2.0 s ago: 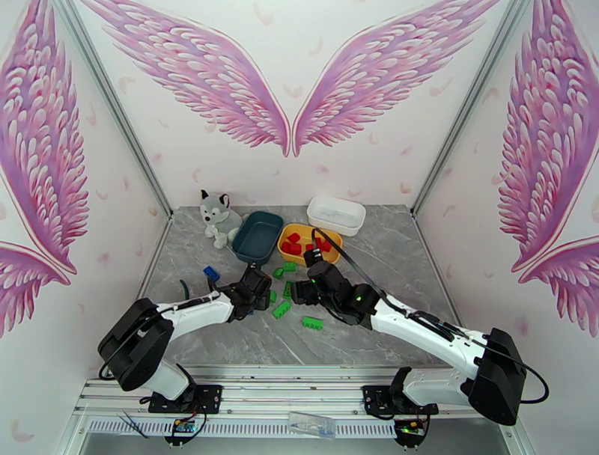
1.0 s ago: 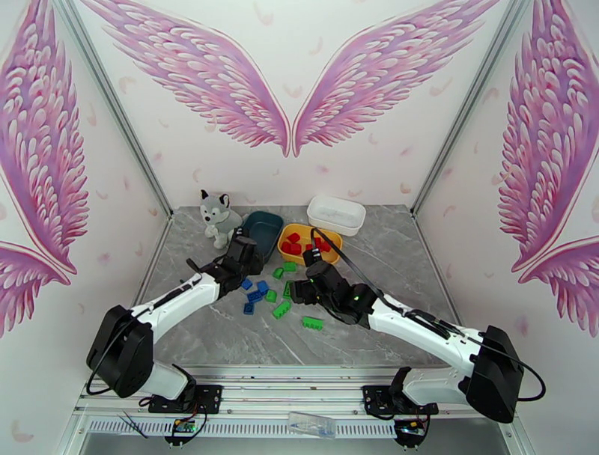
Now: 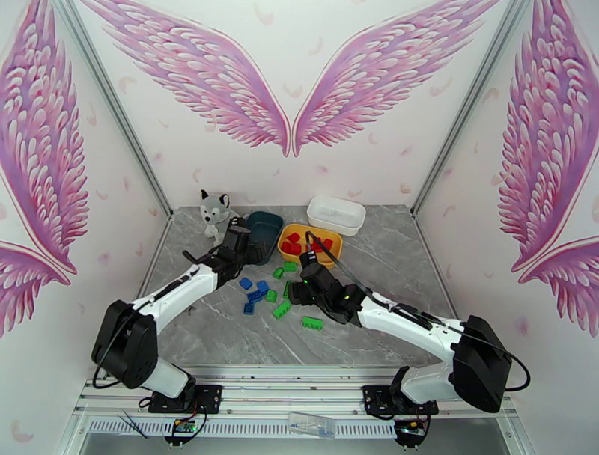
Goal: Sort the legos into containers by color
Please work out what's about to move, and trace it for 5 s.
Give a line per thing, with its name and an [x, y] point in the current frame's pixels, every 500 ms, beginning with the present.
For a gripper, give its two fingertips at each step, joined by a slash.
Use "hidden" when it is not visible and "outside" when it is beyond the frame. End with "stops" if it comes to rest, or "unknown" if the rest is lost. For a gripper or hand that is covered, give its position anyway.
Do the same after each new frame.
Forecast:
small blue lego brick: [263, 286] [263, 286] hidden hidden hidden hidden [263, 291] hidden hidden hidden [262, 253]
left gripper: [262, 246]/[259, 262] [263, 275]/[259, 291] [269, 279]/[264, 294] [272, 280]/[266, 294] [274, 281]/[268, 295] [272, 280]/[266, 293] [270, 280]/[265, 293] [269, 283]/[265, 294] [269, 286]/[265, 295] [262, 257]/[259, 267] [269, 242]/[266, 254]

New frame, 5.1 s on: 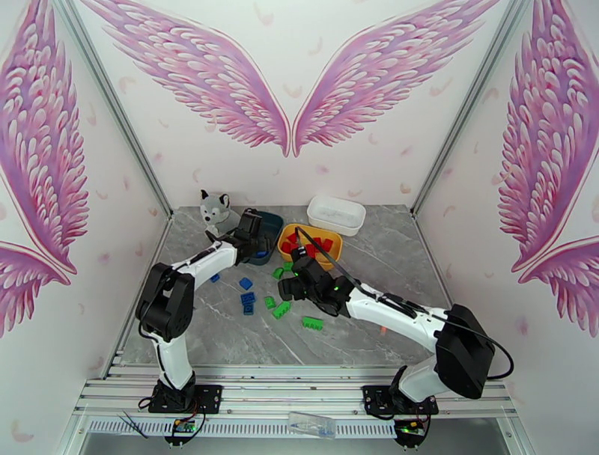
small blue lego brick: [249, 308] [249, 308] hidden hidden hidden hidden hidden hidden hidden [244, 250] [244, 250]
left gripper: [271, 239]/[268, 252] [256, 270]/[255, 286] [258, 301]/[255, 317] [259, 304]/[254, 319] [260, 303]/[255, 316] [257, 299]/[253, 309] [253, 262]/[250, 271] [259, 240]/[257, 250] [248, 246]/[246, 261] [226, 255]/[223, 272] [222, 262]/[217, 278]
right gripper: [279, 283]/[283, 300] [269, 274]/[271, 290] [272, 281]/[276, 298] stops

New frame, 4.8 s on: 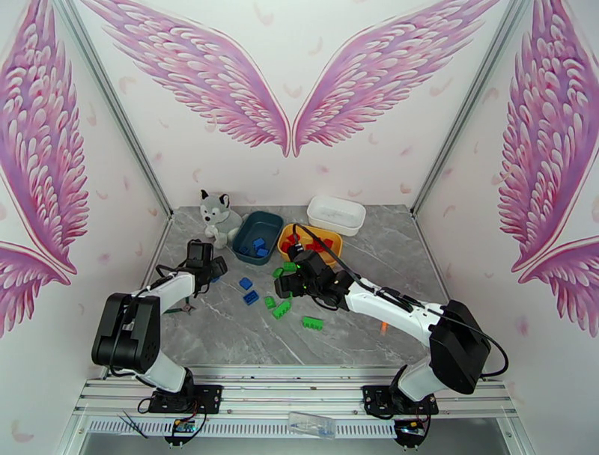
long blue lego brick: [212, 273] [212, 273] [214, 271] [229, 260] [242, 251] hidden [250, 251] stops
left gripper: [223, 260]/[219, 277] [221, 264]/[214, 279] [222, 265]/[214, 278] [235, 254]/[229, 266] [248, 240]/[245, 253] [260, 239]/[257, 254] [266, 260]/[261, 276] [260, 285]/[256, 301] [259, 293]/[255, 309] [259, 291]/[255, 304] [263, 279]/[260, 289]

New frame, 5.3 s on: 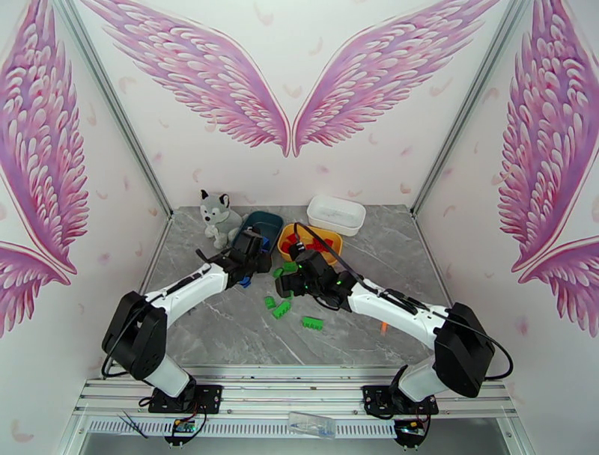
small blue lego brick: [244, 281] [244, 281] [244, 281] [244, 281] hidden [243, 282] [240, 284] hidden hidden [263, 235] [263, 235]
left gripper: [270, 261]/[266, 271] [268, 228]/[265, 240] [261, 244]/[257, 259] [255, 266]/[250, 281] [257, 273]/[248, 286] [253, 275]/[244, 287] [248, 277]/[239, 287] [249, 259]/[243, 267] [253, 253]/[249, 265] [255, 263]/[253, 278] [258, 270]/[256, 286]

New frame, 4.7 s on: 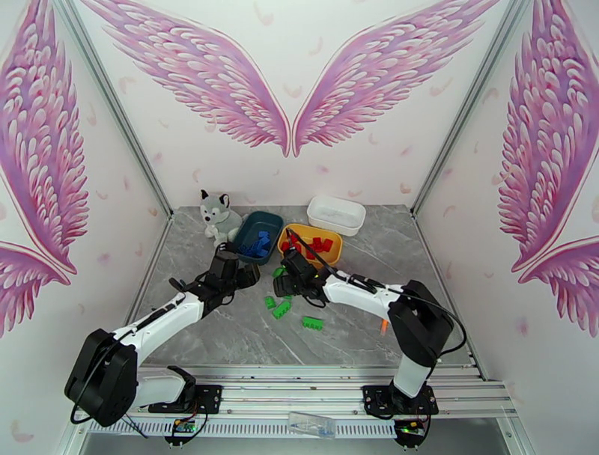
long green lego brick: [288, 290] [288, 290] [288, 290] hidden hidden [345, 212] [347, 216] stops
left gripper: [256, 267]/[255, 284] [258, 270]/[256, 286] [261, 269]/[259, 286] [271, 270]/[269, 286] [281, 271]/[280, 287] [284, 271]/[283, 287] [276, 271]/[275, 287] [269, 271]/[267, 287] stops
right gripper: [275, 283]/[280, 296] [278, 293]/[291, 295] [283, 292]/[294, 291] [295, 266]/[305, 267] [315, 222]/[325, 223] [337, 206]/[347, 212] [316, 233]/[322, 243] [295, 259]/[297, 274] [305, 296]/[309, 312] [302, 317]/[308, 330] [300, 321]/[309, 329]

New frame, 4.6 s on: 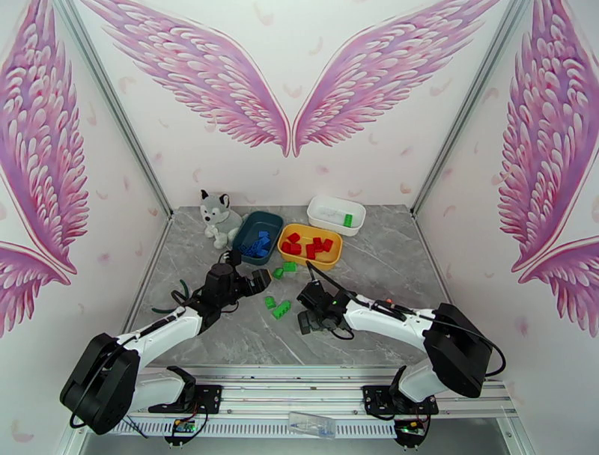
long green lego brick: hidden hidden hidden [314, 321] [314, 325] hidden hidden hidden [329, 214] stops
left gripper: [269, 271]/[267, 287] [270, 272]/[268, 288] [271, 273]/[269, 289] [272, 274]/[270, 290] [273, 275]/[272, 290] [279, 273]/[277, 288] [283, 272]/[282, 286] [282, 273]/[281, 287] [277, 272]/[277, 286] [259, 267]/[260, 282] [246, 265]/[248, 280]
right gripper: [300, 321]/[307, 333] [299, 321]/[309, 328] [298, 322]/[312, 323] [301, 325]/[315, 322] [306, 324]/[315, 319] [302, 293]/[312, 290] [311, 231]/[321, 231] [319, 217]/[328, 222] [320, 213]/[327, 224] [289, 254]/[294, 268] [267, 285]/[275, 292]

